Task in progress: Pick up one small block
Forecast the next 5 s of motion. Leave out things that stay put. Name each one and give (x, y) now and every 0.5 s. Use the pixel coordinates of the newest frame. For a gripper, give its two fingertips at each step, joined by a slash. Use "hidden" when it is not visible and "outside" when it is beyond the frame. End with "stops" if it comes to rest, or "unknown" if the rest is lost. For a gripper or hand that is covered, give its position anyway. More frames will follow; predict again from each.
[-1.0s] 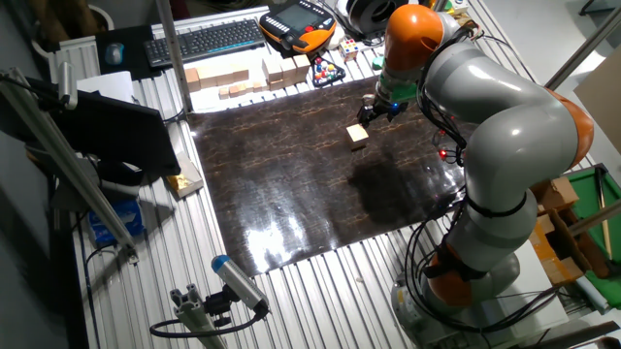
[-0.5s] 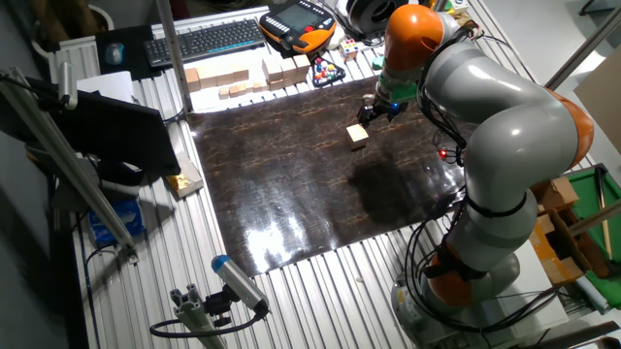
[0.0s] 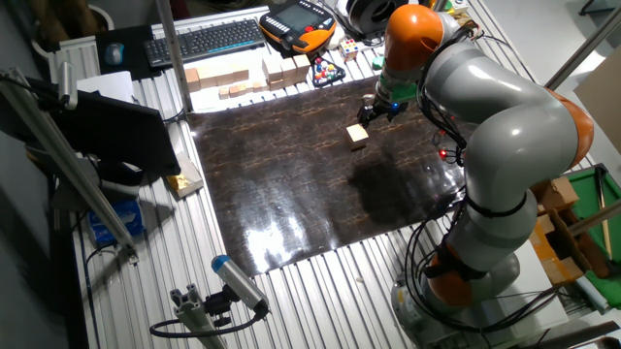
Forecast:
robot gripper: (366, 127)/(390, 121) (368, 126)/(385, 123) (371, 123)/(377, 126) (375, 118)/(371, 127) (370, 120)/(365, 129) (363, 122)/(362, 131) (361, 122)/(364, 131) (360, 123)/(364, 132) (358, 124)/(364, 132) (355, 127)/(366, 131) (351, 131)/(367, 128)

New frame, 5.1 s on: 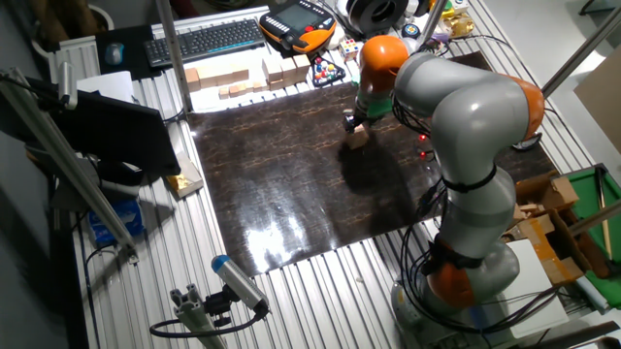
small wooden block: (357, 136) (357, 136) (357, 136) (357, 136) (357, 136) (359, 135) (361, 131) (362, 128) (363, 128) (365, 124) (371, 118)
robot gripper: (350, 132)/(368, 127) (347, 134)/(370, 128) (344, 137)/(370, 130) (345, 139)/(369, 132) (347, 139)/(368, 133) (349, 138)/(370, 132) (352, 132)/(371, 127) (353, 129)/(372, 124) (353, 129)/(373, 124) (355, 125)/(376, 119) (361, 120)/(381, 114)

